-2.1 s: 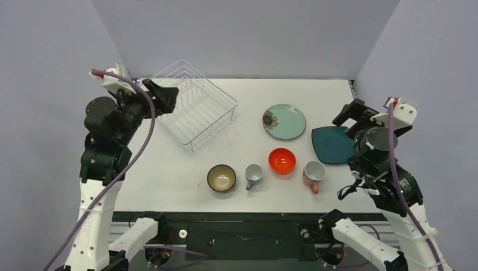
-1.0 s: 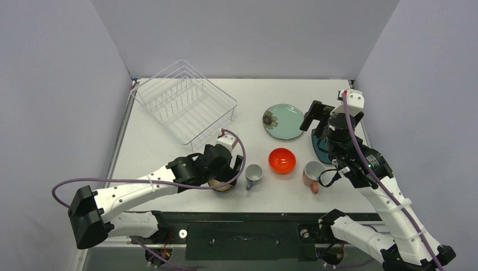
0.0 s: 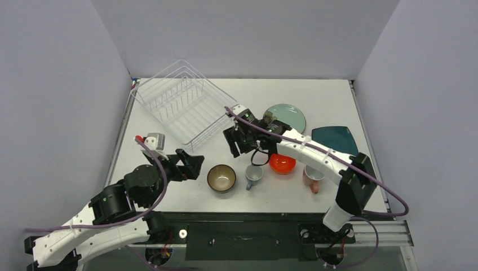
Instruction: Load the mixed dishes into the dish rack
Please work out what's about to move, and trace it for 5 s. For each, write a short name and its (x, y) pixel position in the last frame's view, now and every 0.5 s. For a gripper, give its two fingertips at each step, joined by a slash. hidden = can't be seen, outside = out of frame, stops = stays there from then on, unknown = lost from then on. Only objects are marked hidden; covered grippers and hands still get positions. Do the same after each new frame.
brown ceramic bowl: (221, 178) (221, 178) (221, 178) (219, 178) (220, 175) (225, 161) (243, 145) (251, 140) (248, 140) stops
robot's left gripper: (181, 155)/(204, 156) (175, 156)/(198, 156) (178, 155)/(202, 156) (184, 155)/(208, 156) (182, 150)/(207, 152) (178, 151)/(203, 150) (200, 143)/(222, 142) (228, 145)/(240, 146) (233, 143)/(242, 144) stops
robot's right gripper: (233, 151)/(246, 144) (225, 173)/(233, 165) (229, 174)/(234, 169) (229, 172)/(231, 170) (227, 170)/(229, 168) (237, 153)/(239, 152) (257, 140)/(259, 140) (259, 137)/(260, 137) (256, 136)/(257, 136) (252, 139)/(253, 139) (252, 140)/(253, 139)

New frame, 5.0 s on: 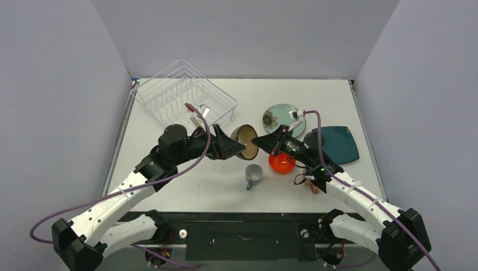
brown ceramic bowl: (245, 142) (244, 142) (244, 143) (243, 143) (242, 145) (238, 144) (225, 132) (205, 112) (203, 108) (207, 106) (215, 110)
robot's left gripper: (233, 145)/(245, 146) (233, 144)/(244, 145) (233, 145)/(242, 145) (232, 146)/(242, 146) (231, 148)/(241, 147) (228, 147)/(238, 146) (215, 136)/(227, 134) (197, 114)/(212, 111) (196, 108)/(212, 109) (199, 103)/(213, 107) (205, 105)/(218, 112)
robot's right gripper: (252, 140)/(253, 139) (251, 140)/(253, 140) (251, 140)/(253, 140) (250, 141)/(252, 141) (247, 140)/(253, 139) (245, 139)/(256, 138) (264, 127)/(278, 129) (274, 126)/(287, 129) (281, 129)/(294, 132) (287, 130)/(300, 134) (288, 130)/(301, 134)

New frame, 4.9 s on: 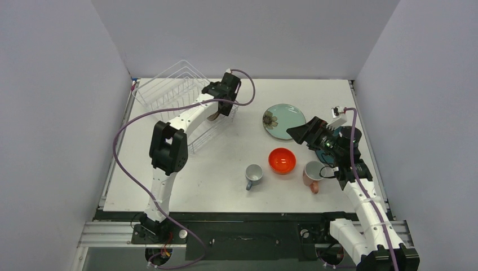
robot's left gripper: (206, 105)/(220, 111) (205, 106)/(217, 112) (202, 105)/(221, 114) (207, 105)/(227, 114) (185, 103)/(205, 100) (200, 111)/(218, 106) (205, 120)/(221, 113) (197, 105)/(216, 101) (208, 116)/(230, 123) (201, 109)/(223, 117) (199, 109)/(222, 116)
robot's right gripper: (288, 130)/(301, 134) (288, 129)/(300, 134) (288, 129)/(300, 134) (288, 128)/(299, 133) (288, 128)/(299, 133) (287, 128)/(298, 133) (285, 129)/(296, 134) (274, 145)/(289, 148) (282, 145)/(297, 148) (291, 154)/(303, 154) (292, 158)/(301, 159)

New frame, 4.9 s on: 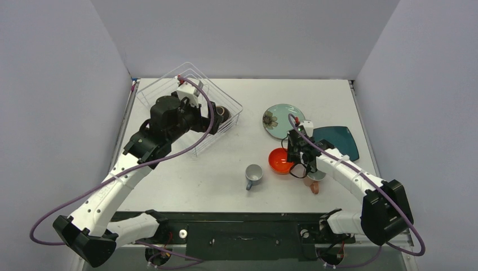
orange bowl: (282, 161) (282, 161) (280, 153) (272, 140) (264, 134) (262, 132) (262, 132) (262, 133) (259, 135) (224, 119) (197, 119)
robot's left gripper: (199, 109)/(222, 116) (201, 109)/(224, 117) (204, 110)/(227, 118) (234, 122)/(247, 126) (247, 130)/(254, 130) (251, 133)/(257, 132) (252, 132)/(256, 132) (250, 134)/(255, 134) (248, 134)/(254, 135) (217, 119)/(231, 123) (183, 115)/(199, 117)
robot's right gripper: (292, 158)/(302, 159) (289, 158)/(295, 158) (292, 153)/(295, 154) (286, 137)/(288, 137) (272, 133)/(273, 133) (271, 133)/(273, 133) (271, 131)/(273, 132) (270, 133)/(271, 134) (266, 130)/(278, 132) (289, 123)/(304, 127) (288, 126)/(303, 131)

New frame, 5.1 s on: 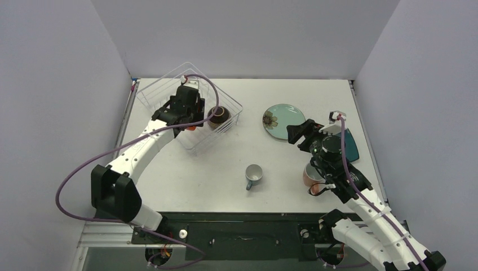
robot's left gripper: (181, 118)/(197, 119) (184, 125)/(199, 127) (183, 123)/(198, 126) (186, 117)/(200, 121) (186, 117)/(200, 122) (184, 117)/(204, 123) (189, 108)/(213, 110) (195, 119)/(218, 124) stops
robot's right gripper: (289, 126)/(304, 131) (293, 127)/(307, 132) (292, 128)/(307, 133) (296, 128)/(311, 133) (297, 129)/(311, 134) (297, 129)/(311, 134) (292, 135)/(308, 139) (295, 144)/(310, 148) (301, 162)/(313, 165) (303, 168)/(311, 170) (305, 170)/(308, 170)

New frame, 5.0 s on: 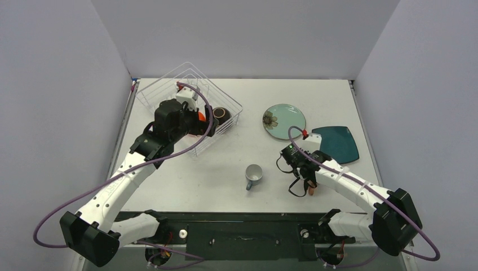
pink mug: (311, 176) (306, 163) (286, 143) (271, 137) (261, 132) (257, 134) (254, 135) stops
robot's left gripper: (195, 116)/(218, 121) (199, 118)/(221, 125) (205, 119)/(226, 125) (237, 135)/(246, 133) (251, 134)/(251, 133) (252, 138)/(254, 135) (251, 136)/(254, 135) (249, 135)/(254, 134) stops
robot's right gripper: (305, 170)/(308, 170) (307, 156)/(309, 157) (286, 133)/(288, 134) (271, 127)/(272, 128) (267, 123)/(267, 124) (262, 126)/(262, 126) (259, 127)/(259, 127) stops

